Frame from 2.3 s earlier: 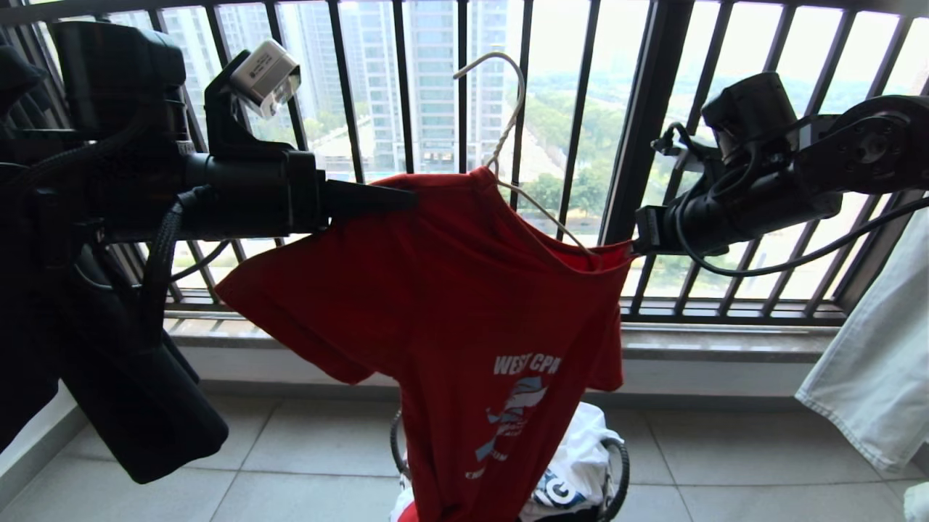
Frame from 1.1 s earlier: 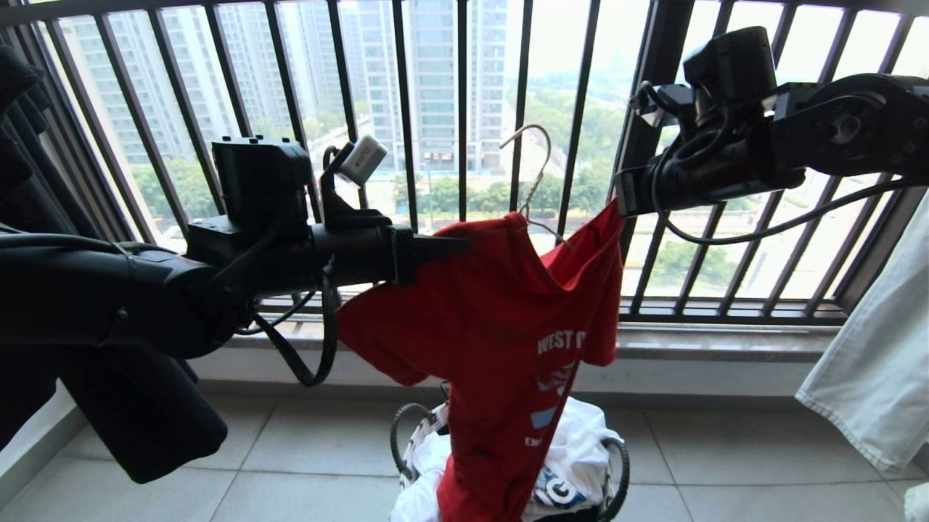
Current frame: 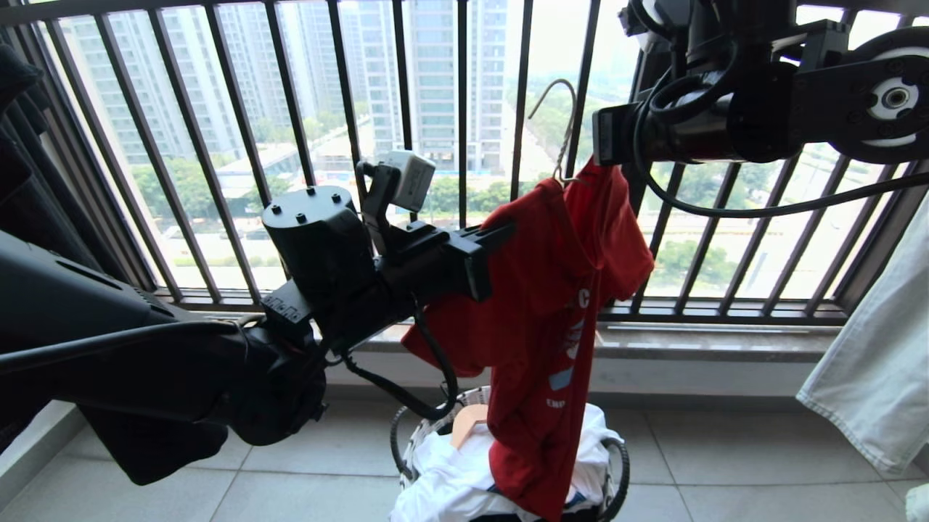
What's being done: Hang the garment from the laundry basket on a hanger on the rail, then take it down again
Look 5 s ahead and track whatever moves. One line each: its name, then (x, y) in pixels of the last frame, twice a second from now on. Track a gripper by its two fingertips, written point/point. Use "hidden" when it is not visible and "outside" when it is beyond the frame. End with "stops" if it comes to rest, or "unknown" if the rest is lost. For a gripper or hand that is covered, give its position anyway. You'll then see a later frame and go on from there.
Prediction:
red printed T-shirt: (540, 322) (548, 307) (552, 299) (547, 292) (547, 289) (545, 284) (541, 270) (551, 264) (562, 276) (564, 297) (566, 319)
white wire hanger: (544, 212) (551, 196) (553, 182) (549, 161) (549, 152) (548, 145) (542, 128) (559, 125) (575, 140) (578, 165) (583, 189)
robot's left gripper: (512, 219)/(516, 221) (518, 206)/(522, 207) (518, 190)/(523, 192) (516, 175)/(521, 176) (514, 168)/(519, 169) (511, 161)/(516, 162) (504, 147)/(509, 147) (513, 151)/(518, 151) (517, 158)/(522, 158) (508, 179)/(511, 179) (512, 213)/(515, 213)
robot's right gripper: (611, 140)/(612, 140) (616, 122)/(618, 122) (595, 110)/(597, 110) (585, 114)/(587, 113) (567, 122)/(600, 115) (557, 122)/(637, 106) (643, 98)/(699, 83) (710, 81)/(712, 80) (790, 15)/(792, 14) (793, 87)/(808, 58) (783, 180)/(780, 121)

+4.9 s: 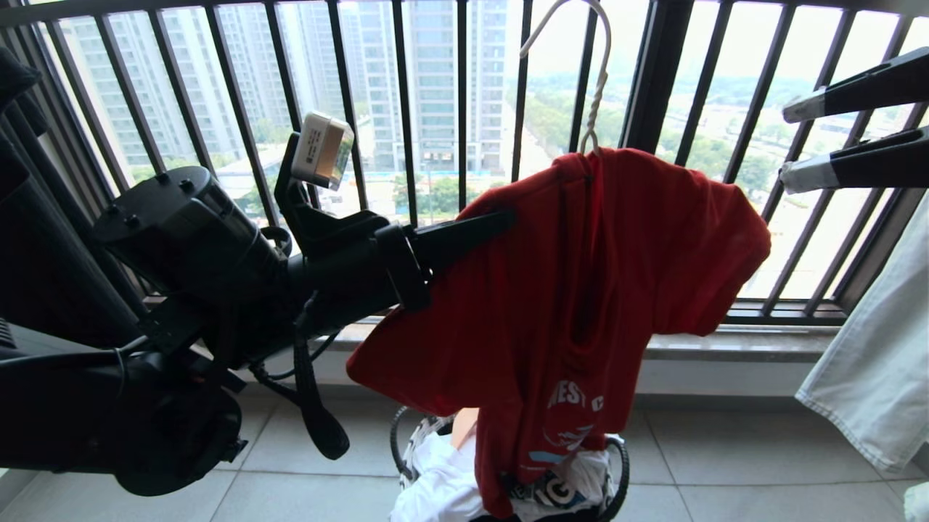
red printed T-shirt: (566, 316) (568, 336) (565, 336) (560, 326) (565, 326) (525, 352) (516, 364) (521, 364) (521, 362) (521, 367) (517, 381)
white wire hanger: (581, 186) (600, 210) (603, 209) (598, 197) (601, 197) (498, 294) (455, 335) (463, 327) (473, 316) (482, 317) (490, 336)
robot's left gripper: (511, 209)/(514, 209) (517, 242)/(519, 243) (509, 232)/(511, 232) (507, 222)/(509, 222) (505, 218)/(507, 218) (500, 205)/(502, 205) (497, 201)/(499, 201) (491, 189)/(491, 189) (483, 189)/(484, 189) (474, 208)/(475, 207) (479, 245)/(480, 245)
robot's right gripper: (787, 173)/(787, 117) (724, 221)/(712, 149) (680, 273)/(665, 195) (636, 279)/(628, 203) (627, 269)/(622, 219) (621, 245)/(621, 243) (627, 246)/(626, 244) (625, 252)/(625, 249) (603, 246)/(603, 244) (583, 253)/(583, 251) (575, 267)/(575, 265)

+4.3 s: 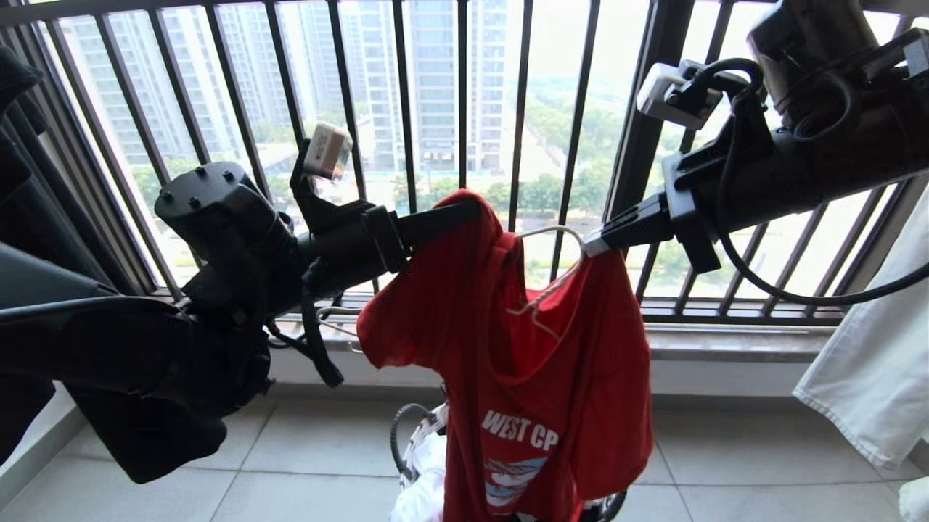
red printed T-shirt: (523, 362) (518, 376) (514, 390) (515, 399) (514, 409) (525, 428) stops
white wire hanger: (479, 310) (487, 329) (495, 348) (496, 358) (493, 368) (507, 417) stops
robot's left gripper: (476, 202)/(477, 201) (476, 230)/(477, 230) (477, 257)/(478, 257) (469, 275)/(470, 275) (462, 296)/(466, 297) (453, 313)/(474, 321) (447, 318)/(475, 327) (422, 336)/(457, 355) (420, 344)/(451, 374) (423, 355)/(454, 389) (427, 344)/(461, 380)
robot's right gripper: (587, 246)/(587, 244) (578, 265)/(579, 264) (569, 270)/(570, 269) (569, 278)/(569, 277) (565, 285)/(565, 284) (567, 294)/(568, 293) stops

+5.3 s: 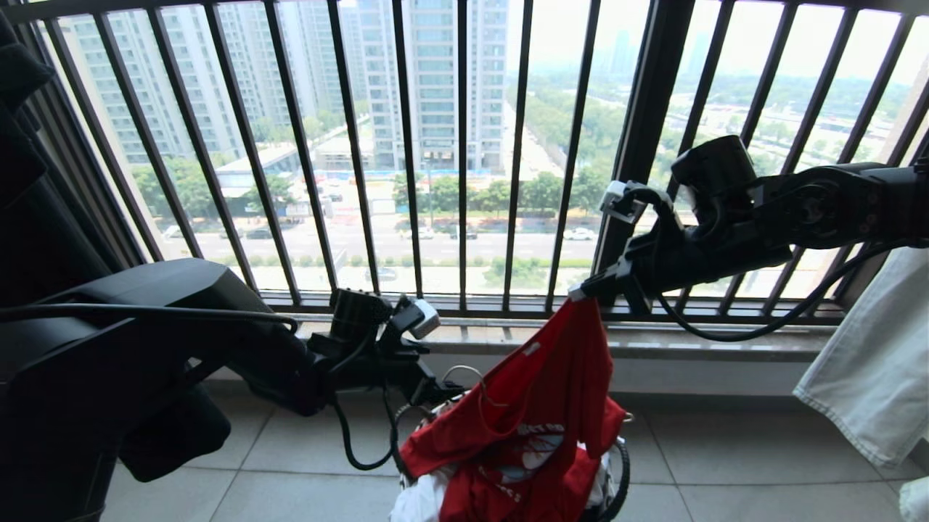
red printed T-shirt: (525, 429) (525, 429) (525, 429) (525, 427) (523, 423) (524, 420) (524, 417) (522, 414) (518, 411) (517, 408) (520, 403)
white wire hanger: (508, 421) (508, 421) (508, 421) (509, 414) (512, 402) (518, 391) (516, 378) (507, 373) (502, 368) (504, 359) (512, 353)
robot's left gripper: (431, 346)/(465, 384) (431, 335)/(466, 375) (434, 336)/(468, 377) (443, 342)/(463, 367) (456, 356)/(458, 358) (464, 341)/(466, 343) (458, 329)/(460, 331) (445, 320)/(447, 322) (440, 311)/(442, 313) (441, 298)/(443, 300) (446, 292)/(448, 294)
robot's right gripper: (571, 294)/(572, 293) (571, 294)/(572, 293) (571, 294)/(572, 293) (571, 294)/(572, 293) (571, 295)/(572, 294) (571, 294)/(572, 293) (572, 290)/(572, 289) (574, 285)/(575, 284) (579, 281)/(580, 281) (563, 274)/(564, 273) (548, 266)/(549, 265)

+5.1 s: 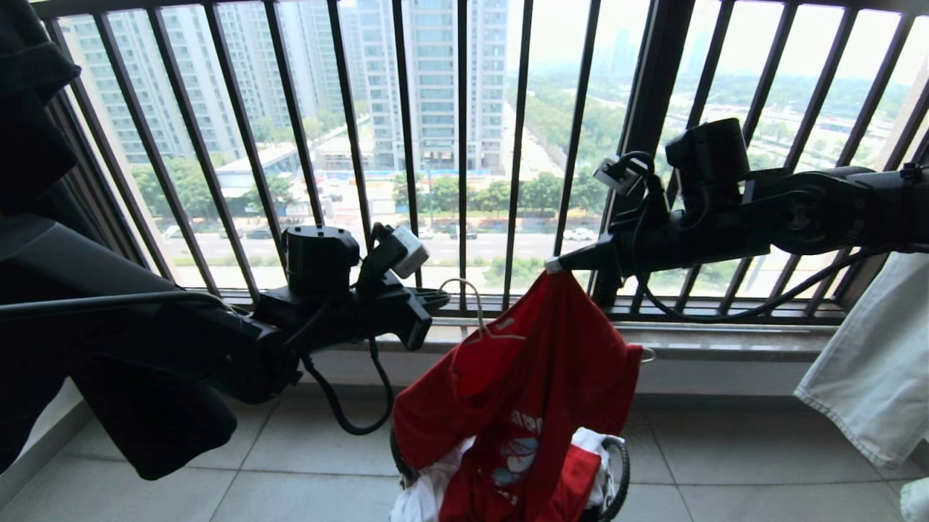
red printed T-shirt: (520, 403) (519, 405) (518, 406) (516, 412) (515, 420) (510, 416) (500, 407) (492, 405) (486, 404) stops
white wire hanger: (512, 352) (515, 349) (516, 346) (514, 345) (511, 344) (506, 337) (496, 322) (493, 312) stops
robot's left gripper: (447, 291)/(449, 293) (451, 286)/(453, 288) (450, 283)/(452, 285) (450, 281)/(452, 283) (449, 279)/(451, 281) (445, 276)/(447, 278) (438, 251)/(440, 253) (442, 232)/(445, 234) stops
robot's right gripper: (547, 267)/(547, 266) (533, 270)/(534, 269) (525, 280)/(526, 279) (520, 283)/(527, 276) (516, 287)/(536, 270) (533, 274)/(550, 259) (551, 259)/(552, 259) (564, 257)/(565, 256) (565, 276)/(570, 265) (567, 300)/(571, 259) (547, 322)/(551, 273)

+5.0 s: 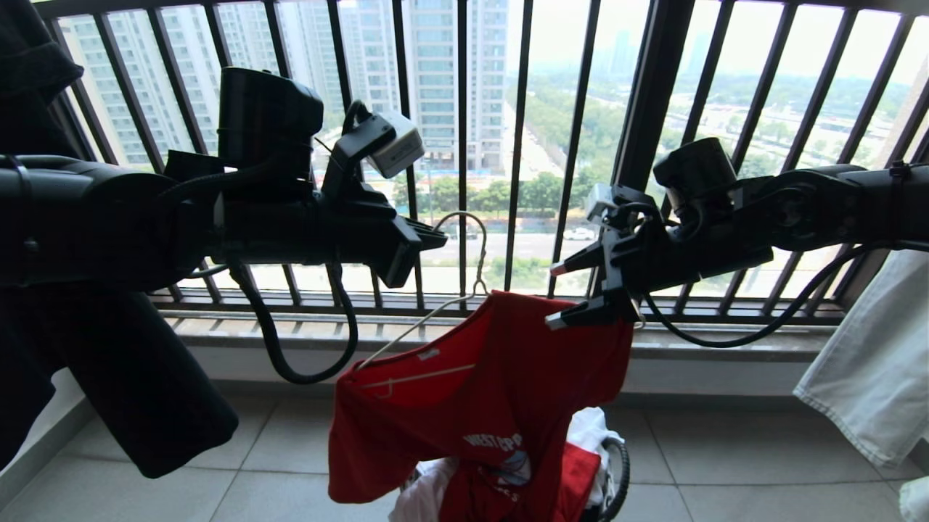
red printed T-shirt: (483, 406) (480, 403) (478, 404) (480, 403) (496, 396) (502, 394) (514, 383) (523, 366) (530, 348) (535, 342) (537, 342)
white wire hanger: (488, 307) (486, 302) (487, 301) (491, 293) (499, 286) (503, 284) (516, 266) (532, 236) (550, 205) (557, 195) (557, 197)
robot's left gripper: (443, 231)/(446, 233) (444, 223)/(447, 225) (445, 218)/(448, 220) (444, 212)/(447, 214) (433, 202)/(455, 221) (393, 212)/(435, 248) (318, 228)/(374, 246) (336, 255)/(354, 254) (369, 249)/(371, 249) (354, 250)/(357, 250) (352, 241)/(361, 236)
robot's right gripper: (547, 322)/(551, 273) (534, 345)/(538, 291) (533, 337)/(534, 309) (536, 321)/(536, 318) (541, 319)/(541, 315) (544, 320)/(544, 316) (557, 303)/(558, 299) (569, 276)/(570, 274) (578, 237)/(579, 235) (594, 230)/(596, 228) (587, 242)/(588, 240)

